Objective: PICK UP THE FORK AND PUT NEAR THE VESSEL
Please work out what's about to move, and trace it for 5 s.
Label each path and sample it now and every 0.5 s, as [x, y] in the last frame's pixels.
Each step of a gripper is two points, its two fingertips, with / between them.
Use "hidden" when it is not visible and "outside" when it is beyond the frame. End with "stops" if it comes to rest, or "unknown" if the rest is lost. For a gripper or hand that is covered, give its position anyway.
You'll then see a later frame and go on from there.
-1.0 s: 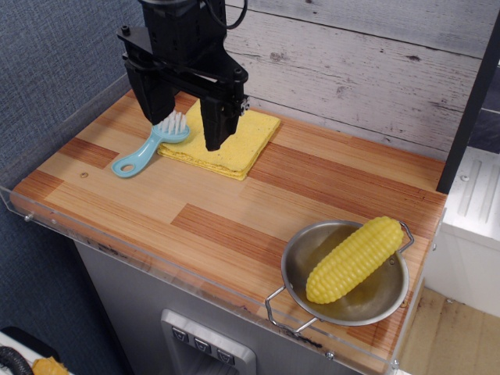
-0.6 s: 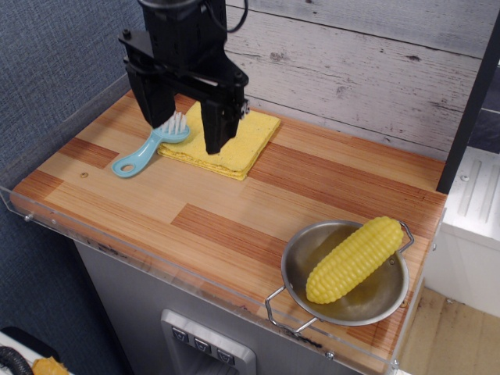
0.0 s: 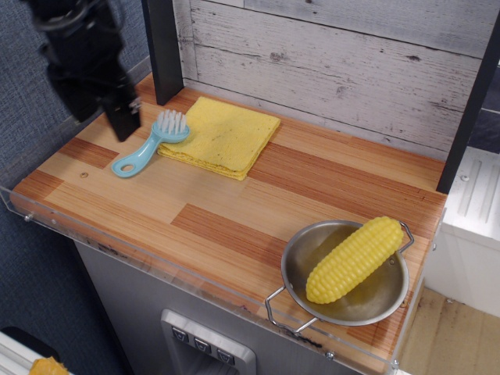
light blue brush: [155, 143] [155, 143] [155, 143] [155, 143] [155, 144] [138, 154] [104, 123] [194, 118] [307, 149] [348, 170] [373, 171]
black robot gripper: [81, 120]/[123, 140] [91, 142]/[130, 159] [101, 153]/[139, 171] [118, 154]/[154, 172] [134, 153]/[163, 171] [116, 164]/[141, 176] [85, 138]/[113, 145] [182, 134]/[210, 138] [288, 166]/[320, 171] [328, 187]/[359, 195] [354, 188]/[386, 195]

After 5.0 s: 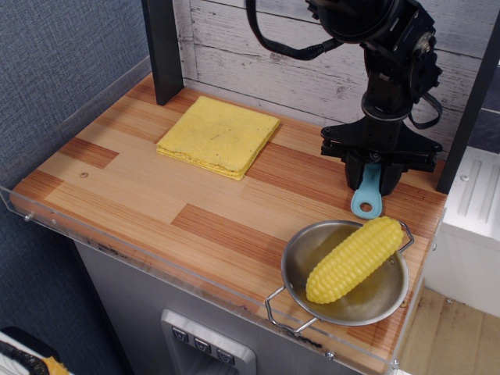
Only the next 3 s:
light blue brush: [373, 171] [367, 169] [352, 174] stops
black robot gripper: [354, 188]/[386, 195] [348, 187]/[379, 194] [335, 187]/[370, 190] [295, 145]/[359, 148] [209, 80]/[275, 86] [151, 103]/[212, 113] [137, 109]/[197, 120]

